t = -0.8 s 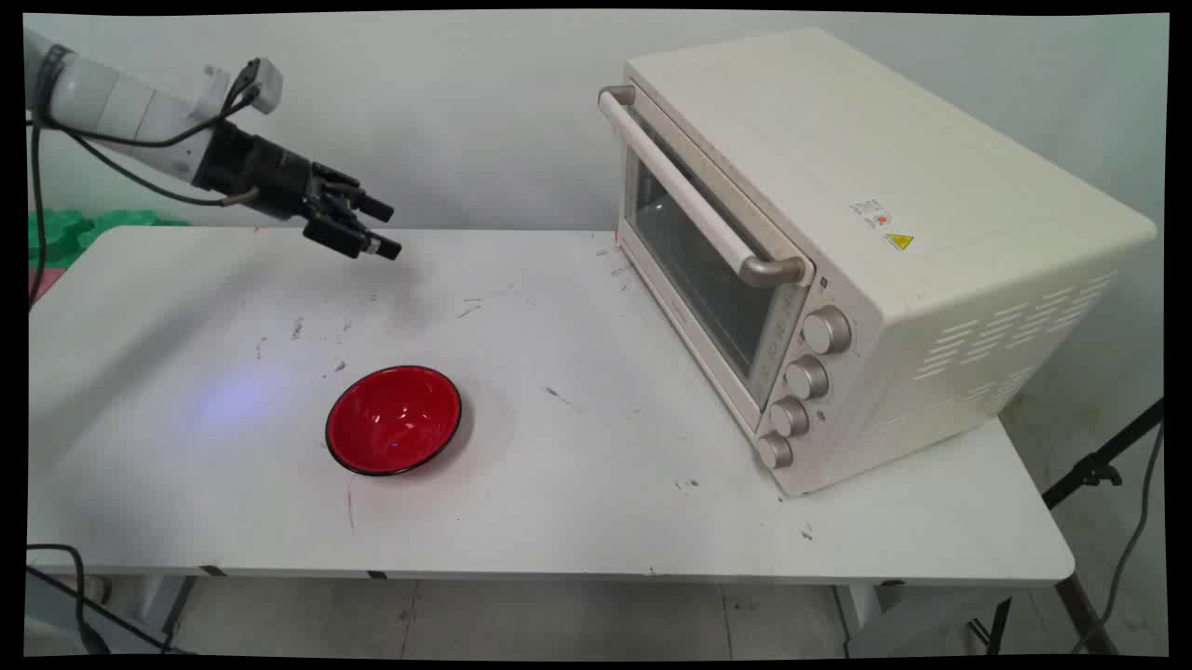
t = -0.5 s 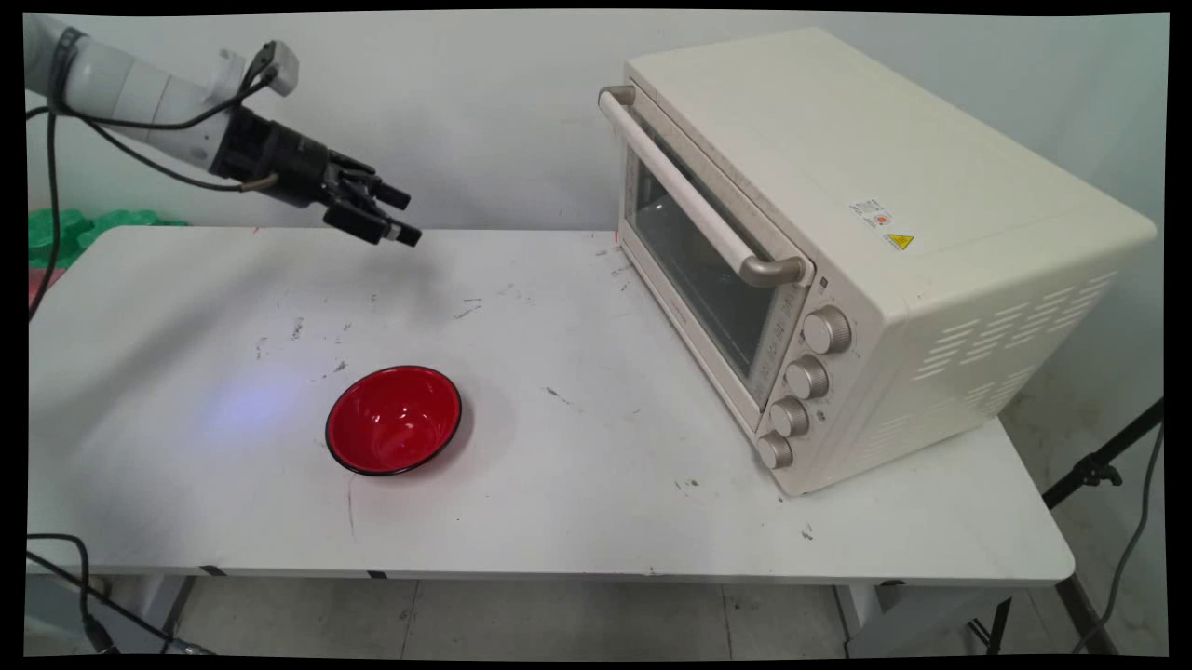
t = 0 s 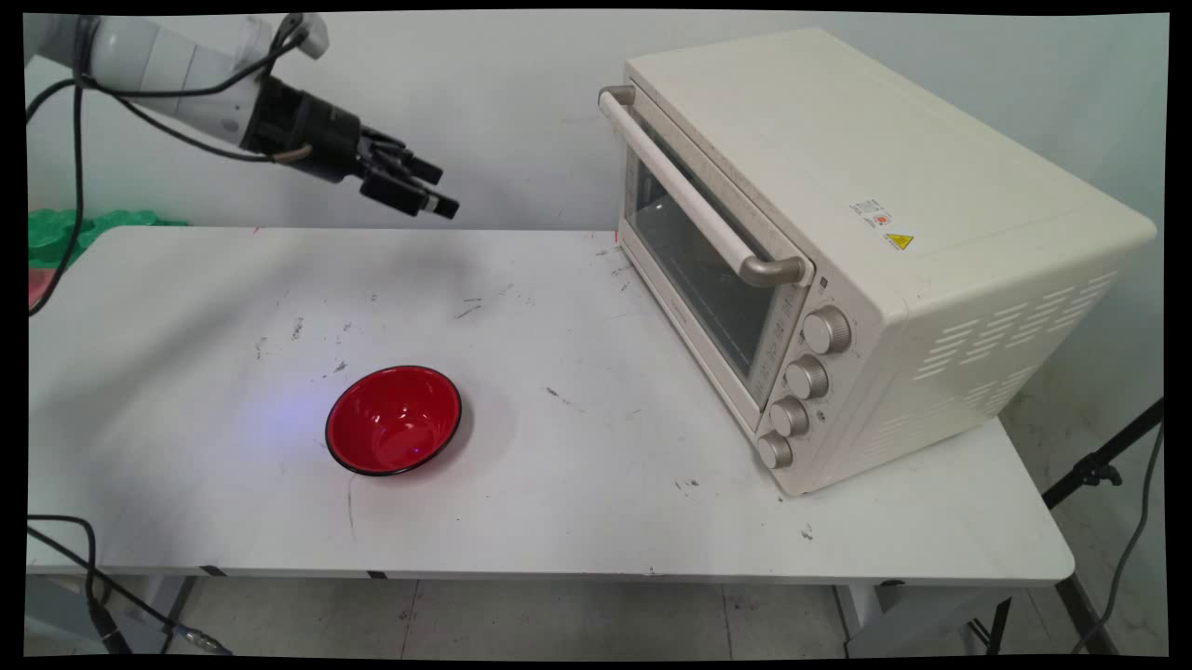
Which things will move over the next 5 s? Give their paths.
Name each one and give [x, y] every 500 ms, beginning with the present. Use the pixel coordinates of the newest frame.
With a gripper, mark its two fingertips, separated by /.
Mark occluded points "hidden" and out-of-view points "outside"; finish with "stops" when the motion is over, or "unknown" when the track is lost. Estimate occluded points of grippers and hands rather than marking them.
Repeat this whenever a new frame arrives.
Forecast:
cream oven door with glass window and handle: [700, 244] [700, 244] [700, 244] [700, 244] [700, 244] [700, 244] [700, 244] [699, 245] [686, 251] [664, 262] [641, 277]
black robot gripper: [454, 210]/[440, 177] [506, 173]/[484, 141] [558, 133]/[532, 112] [601, 114]/[573, 104] [635, 113]/[607, 113] [654, 124]/[626, 128] [664, 133]/[636, 138] [663, 140]/[637, 147] [642, 154]/[616, 160] [607, 174]/[581, 180] [574, 194]/[548, 201]

